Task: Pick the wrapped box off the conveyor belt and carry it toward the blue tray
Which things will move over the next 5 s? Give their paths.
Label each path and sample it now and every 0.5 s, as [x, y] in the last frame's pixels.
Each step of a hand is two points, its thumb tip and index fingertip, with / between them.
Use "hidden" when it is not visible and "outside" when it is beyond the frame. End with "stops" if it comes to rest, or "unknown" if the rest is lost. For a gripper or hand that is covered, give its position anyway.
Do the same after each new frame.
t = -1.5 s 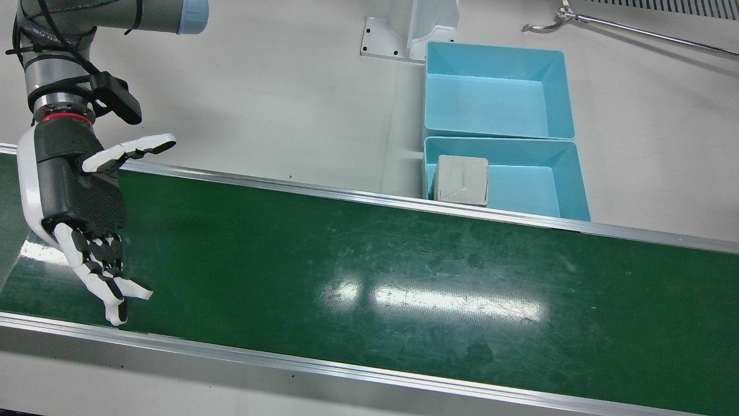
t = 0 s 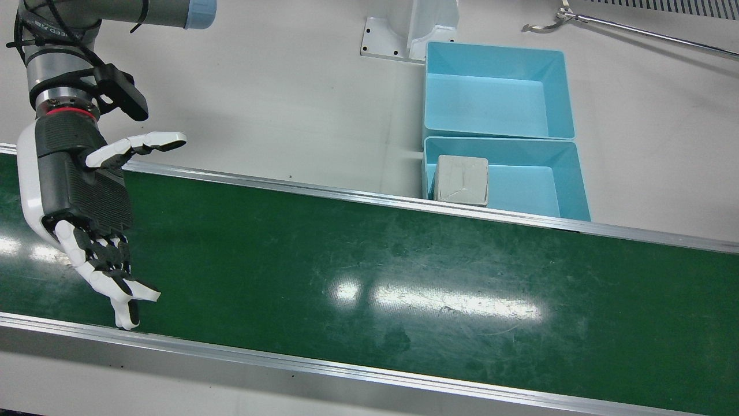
plastic-wrapped white box: hidden hidden hidden [732, 342] [723, 338] [711, 332] [699, 327] [682, 322] [659, 317] [635, 313] [606, 308]
five-fingered robot hand: [186, 140]/[159, 296] [181, 129]/[156, 295] [180, 132]/[154, 294] [178, 135]/[153, 294] [179, 138]/[152, 296] [181, 140]/[155, 296] [183, 142]/[159, 296] [187, 145]/[163, 297] [191, 148]/[169, 298] [196, 151]/[174, 300] [201, 152]/[180, 300]

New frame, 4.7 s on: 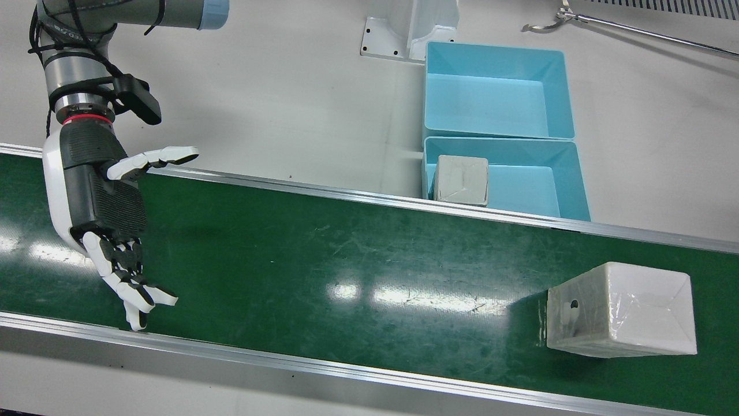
plastic-wrapped white box: [625, 311] [592, 306] [560, 302] [529, 298] [498, 293] [466, 289] [434, 284] [403, 279] [371, 274] [336, 270] [310, 260]
five-fingered robot hand: [197, 153]/[177, 300] [204, 152]/[182, 300] [212, 152]/[189, 300] [220, 157]/[201, 303] [229, 163]/[214, 306] [237, 168]/[225, 309] [242, 173]/[226, 314] [247, 178]/[228, 319] [252, 183]/[229, 324] [280, 189]/[257, 322] [297, 189]/[275, 315]

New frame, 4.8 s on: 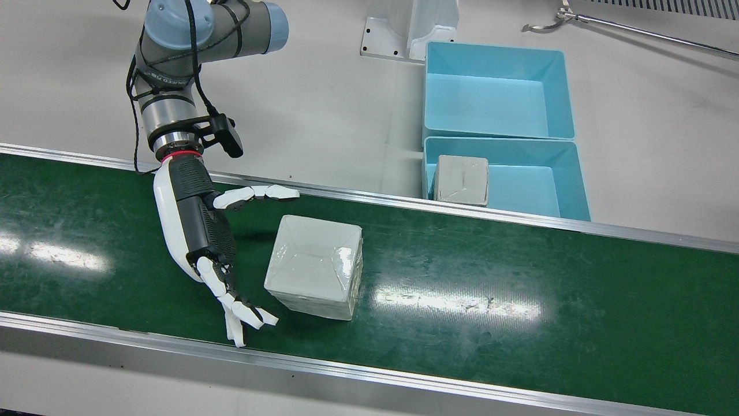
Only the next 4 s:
plastic-wrapped white box: [314, 267] [302, 246] [290, 226] [292, 202] [387, 156] [476, 113] [490, 110] [505, 108] [514, 106]
five-fingered robot hand: [298, 193]/[276, 321] [296, 181]/[274, 303] [295, 169]/[272, 284] [305, 153]/[283, 262] [398, 111]/[381, 213] [484, 73]/[473, 169] [492, 69]/[494, 166] [499, 66]/[514, 164] [503, 64]/[527, 163]

